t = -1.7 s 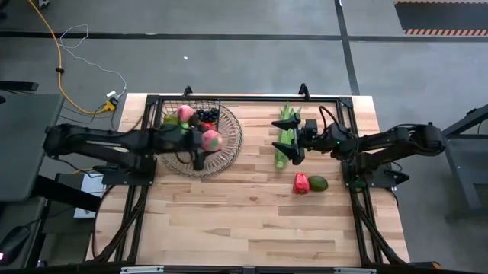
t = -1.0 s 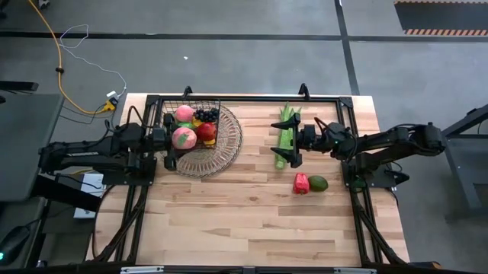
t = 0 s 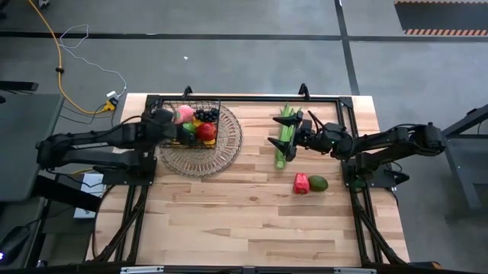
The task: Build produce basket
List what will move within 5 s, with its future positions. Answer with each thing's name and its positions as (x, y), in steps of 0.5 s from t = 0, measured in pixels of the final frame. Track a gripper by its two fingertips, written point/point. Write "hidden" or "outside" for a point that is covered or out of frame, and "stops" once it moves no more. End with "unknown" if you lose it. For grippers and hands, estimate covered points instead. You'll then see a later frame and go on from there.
robot's left gripper: (171, 116)/(183, 121) (170, 119)/(182, 126) (172, 118)/(185, 126) (169, 116)/(183, 124) (170, 116)/(184, 124) (170, 114)/(184, 122) (170, 115)/(186, 126) (196, 112)/(209, 127) (216, 130)/(219, 152) stops
robot's right gripper: (267, 137)/(272, 119) (267, 138)/(272, 120) (267, 138)/(272, 120) (267, 138)/(272, 120) (267, 138)/(272, 120) (267, 138)/(272, 120) (267, 138)/(272, 120) (267, 138)/(272, 120) (264, 133)/(273, 120) (281, 133)/(299, 129) (278, 137)/(296, 135)

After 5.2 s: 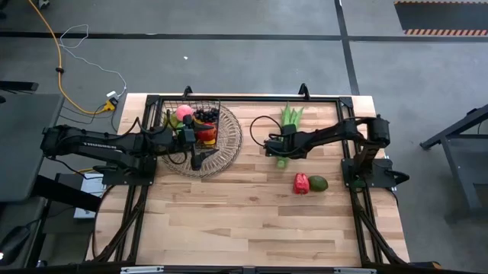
green leafy vegetable: (287, 135) (286, 135) (281, 126) (265, 112) (252, 117) (250, 119) (246, 115) (223, 104) (189, 95) (180, 97) (184, 90)
robot's left gripper: (214, 128)/(218, 149) (214, 129)/(218, 150) (213, 131)/(217, 152) (199, 125)/(203, 146) (202, 124)/(205, 146) (203, 125)/(207, 146) (203, 125)/(207, 146) (200, 138)/(196, 162) (195, 148)/(188, 174) (196, 146)/(191, 172) (197, 144)/(192, 170)
robot's right gripper: (281, 139)/(299, 137) (278, 143)/(295, 140) (281, 136)/(290, 133) (260, 126)/(265, 122) (254, 130)/(255, 124) (254, 132)/(254, 125) (254, 132)/(254, 125) (224, 119)/(226, 113) (192, 107)/(192, 101) (190, 107)/(190, 101) (191, 100)/(192, 93)

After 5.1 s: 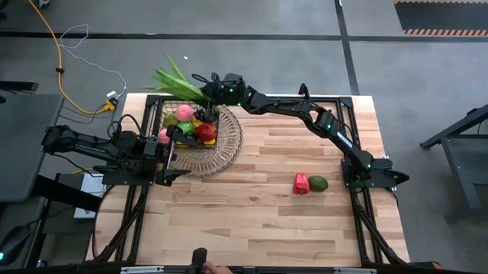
green leafy vegetable: (185, 89) (183, 90) (182, 92) (182, 95) (181, 98) (181, 101) (179, 114) (178, 120) stops
robot's right gripper: (191, 99)/(193, 93) (192, 101)/(193, 95) (191, 104)/(194, 93) (190, 111)/(191, 100) (190, 112)/(191, 101) (190, 112)/(191, 101) (190, 115)/(193, 98) (205, 105)/(206, 87) (221, 120)/(219, 103) (244, 126)/(246, 109) (273, 131)/(278, 114)

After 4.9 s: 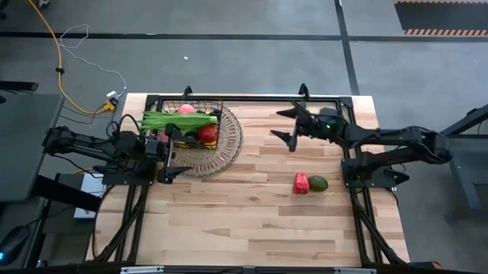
red bell pepper: (301, 183) (301, 183) (301, 183) (301, 183) (301, 183) (301, 183) (301, 183) (276, 180) (256, 174) (240, 166) (231, 168)
robot's left gripper: (196, 142)/(193, 167) (196, 139)/(194, 164) (198, 135)/(198, 158) (196, 124)/(199, 147) (201, 134)/(200, 156) (203, 148)/(198, 169) (202, 153)/(197, 174) (202, 147)/(199, 169) (202, 148)/(198, 169) (205, 155)/(200, 175) (211, 162)/(206, 182)
robot's right gripper: (270, 130)/(275, 113) (273, 130)/(279, 115) (274, 135)/(280, 125) (298, 164)/(314, 159) (292, 179)/(309, 177) (292, 182)/(310, 182) (293, 183)/(309, 182) (275, 187)/(283, 183) (240, 168)/(246, 161) (234, 167)/(240, 159) (227, 173)/(231, 163)

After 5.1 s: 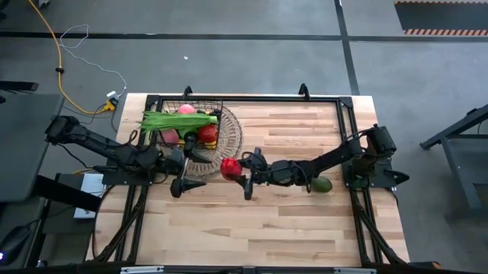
red bell pepper: (230, 169) (229, 172) (228, 174) (227, 174) (226, 174) (226, 174) (226, 174) (226, 174) (222, 169) (205, 156) (193, 151)
robot's left gripper: (211, 163)/(206, 183) (216, 167)/(211, 189) (220, 165)/(218, 186) (224, 166)/(221, 188) (224, 166)/(222, 185) (223, 170)/(223, 181) (223, 170)/(223, 181) (223, 170)/(223, 181) (223, 170)/(223, 181) (199, 152)/(200, 163) (188, 149)/(189, 159)
robot's right gripper: (227, 173)/(230, 163) (225, 176)/(227, 165) (225, 180)/(226, 168) (223, 180)/(224, 168) (223, 180)/(224, 168) (223, 180)/(224, 168) (223, 181)/(224, 167) (223, 179)/(224, 165) (224, 179)/(227, 159) (236, 172)/(246, 153) (257, 167)/(265, 152)

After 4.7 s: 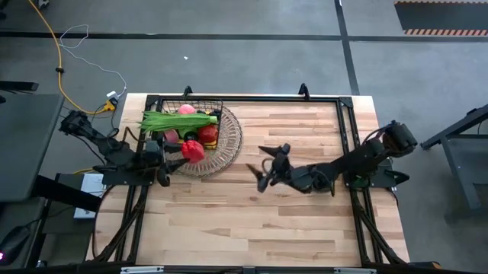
red bell pepper: (193, 151) (192, 151) (192, 150) (191, 145) (189, 136) (185, 129) (182, 122) stops
black wire basket: (191, 125) (191, 125) (191, 125) (191, 125) (190, 123) (187, 119) stops
robot's left gripper: (189, 148)/(190, 158) (188, 148)/(190, 158) (188, 147)/(190, 158) (183, 137)/(188, 145) (182, 135)/(189, 141) (183, 129)/(190, 135) (176, 121)/(185, 127) (176, 118)/(189, 126) (180, 114)/(194, 124) (182, 110)/(195, 121) (196, 140)/(198, 156)
robot's right gripper: (246, 164)/(257, 148) (261, 164)/(269, 150) (260, 157)/(268, 146) (259, 159)/(267, 147) (259, 159)/(267, 147) (260, 157)/(268, 146) (260, 157)/(268, 146) (260, 156)/(268, 145) (260, 156)/(268, 145) (260, 156)/(268, 145) (260, 159)/(268, 151)

